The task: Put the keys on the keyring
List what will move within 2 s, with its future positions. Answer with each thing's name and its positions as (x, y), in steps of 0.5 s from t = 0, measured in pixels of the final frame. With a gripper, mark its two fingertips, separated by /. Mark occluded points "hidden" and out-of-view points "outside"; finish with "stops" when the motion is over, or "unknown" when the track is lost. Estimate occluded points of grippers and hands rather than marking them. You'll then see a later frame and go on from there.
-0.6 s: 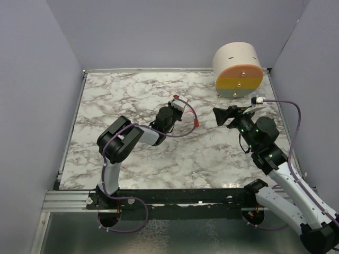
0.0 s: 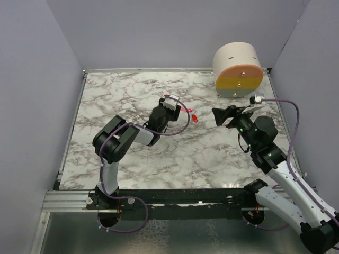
robot's left gripper: (169, 103)/(178, 107) (154, 100)/(172, 104) (141, 109)/(159, 113) (139, 112)/(157, 115) (132, 114)/(150, 115)
robot's right gripper: (214, 107)/(229, 106) (213, 108)/(227, 106) (212, 109)/(226, 107) (212, 109)/(226, 107) (234, 108)/(248, 115)

